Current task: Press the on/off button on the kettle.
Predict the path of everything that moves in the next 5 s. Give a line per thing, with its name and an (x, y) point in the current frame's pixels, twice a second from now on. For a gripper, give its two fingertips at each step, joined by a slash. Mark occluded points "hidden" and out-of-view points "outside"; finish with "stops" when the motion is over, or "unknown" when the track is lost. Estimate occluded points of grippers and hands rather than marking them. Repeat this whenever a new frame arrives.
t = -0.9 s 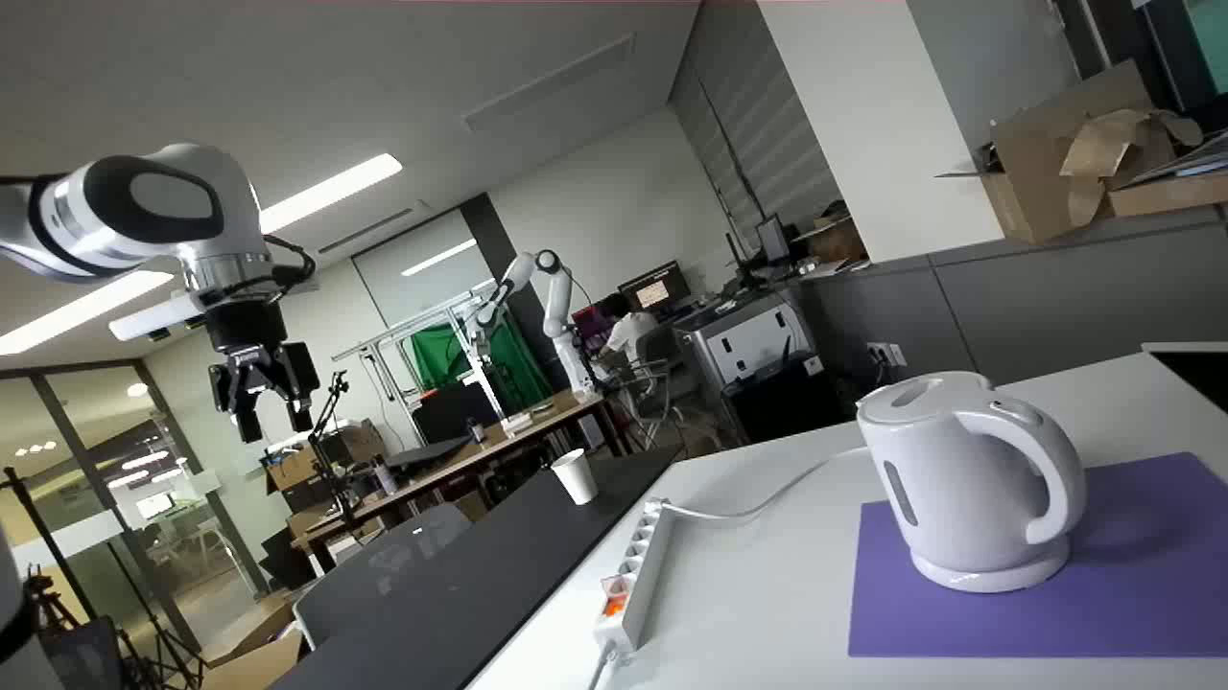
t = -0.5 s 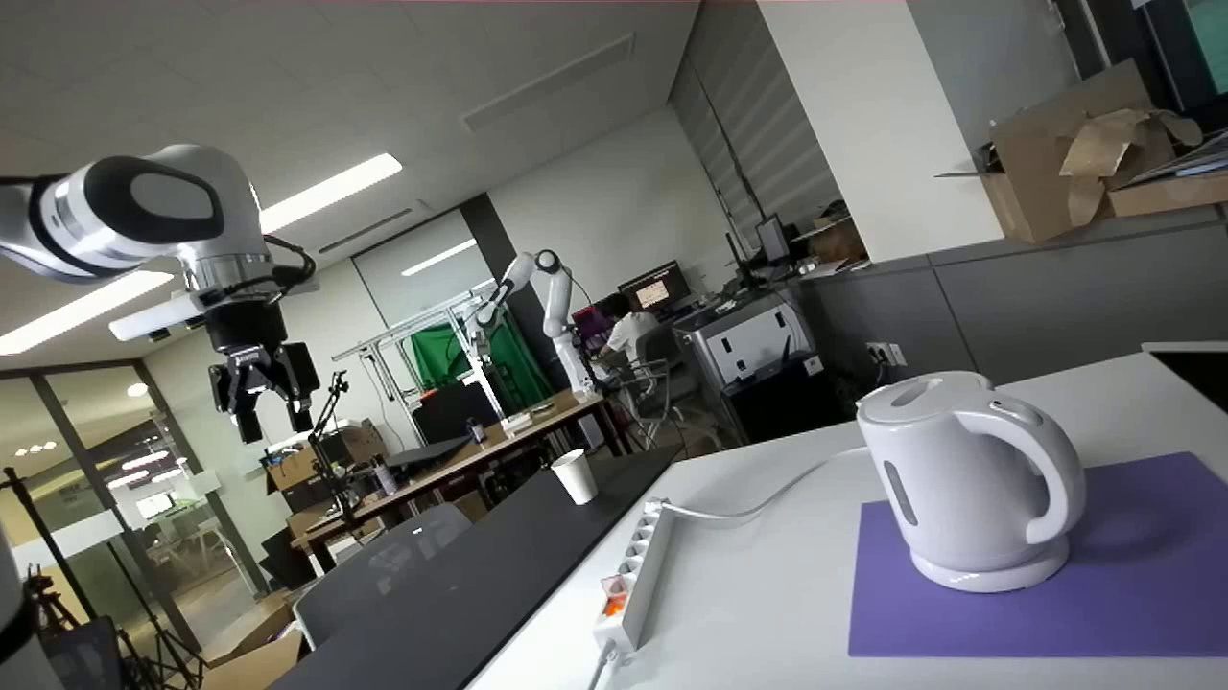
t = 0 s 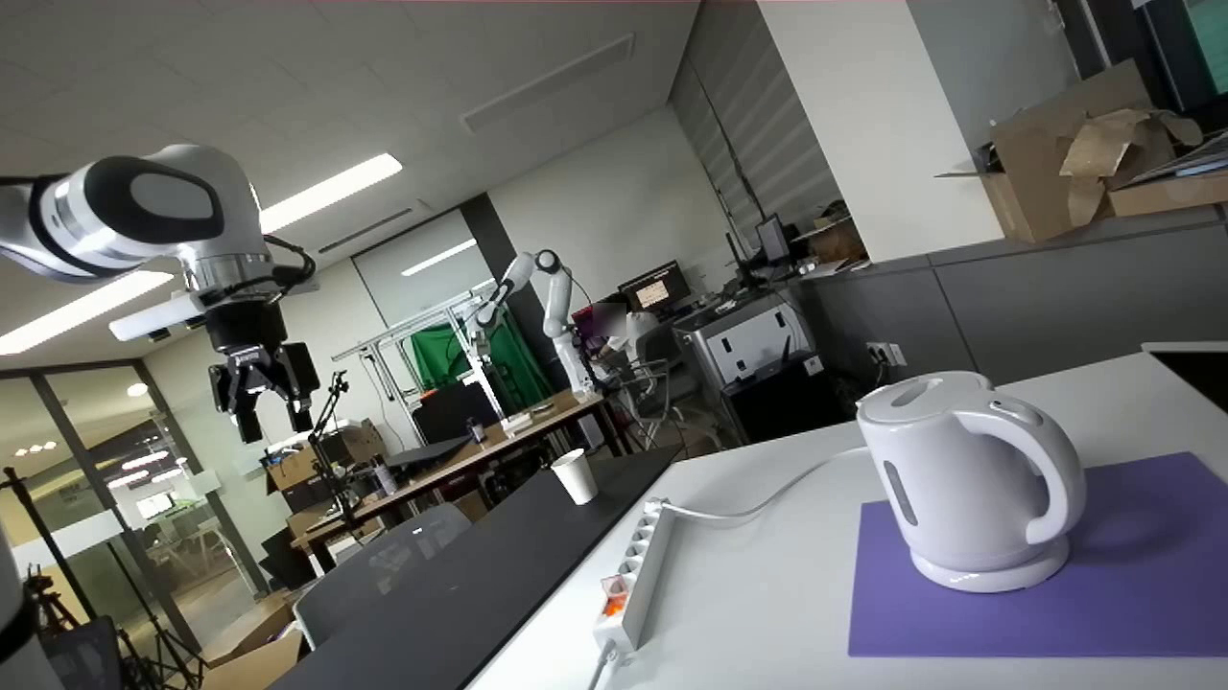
gripper: (305, 429)/(257, 439) (377, 396)/(334, 412) (537, 359)/(501, 374) (707, 299)/(663, 314) (730, 282)/(685, 297) (730, 282)/(685, 297) (782, 247)/(732, 265) (901, 205)/(853, 222) (952, 222)/(935, 224) (1017, 268)/(1017, 268) (1085, 313)/(1085, 313)

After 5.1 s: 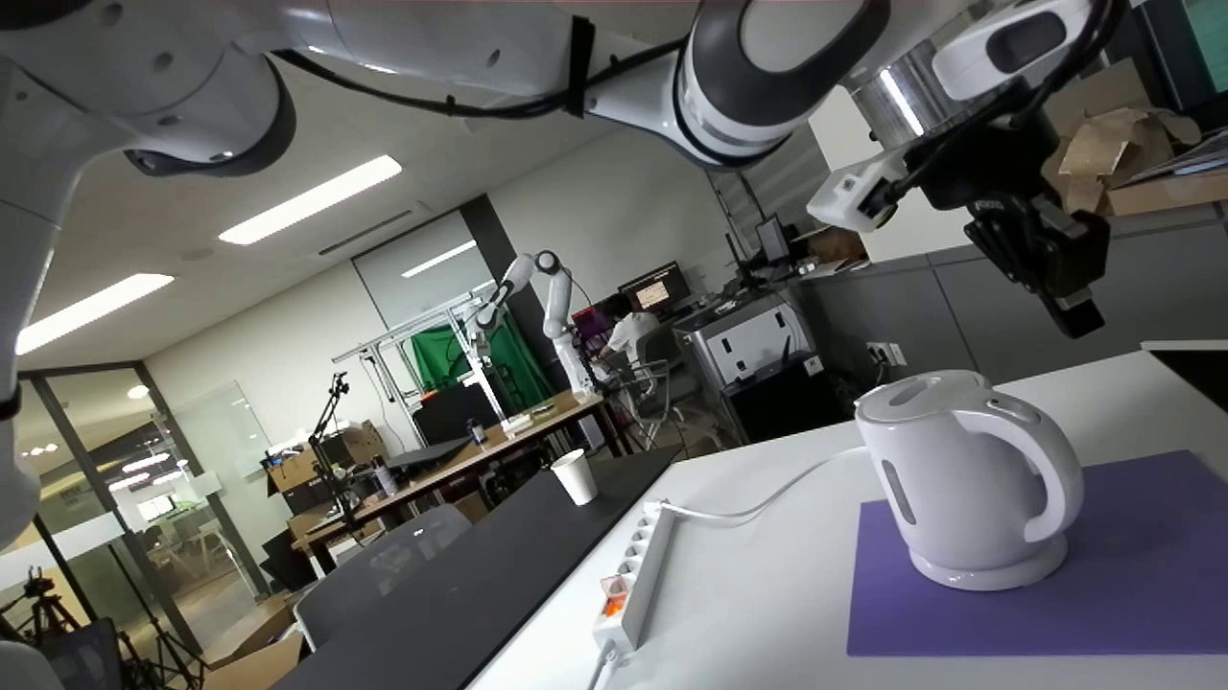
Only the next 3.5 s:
gripper: (1088, 327)/(1087, 327) (1062, 378)/(1061, 377) (1046, 408)/(1046, 407) (1055, 410)/(1054, 410) (1053, 326)/(1052, 326) (1018, 253)/(982, 248) (998, 260)/(935, 260) (974, 277)/(914, 280)

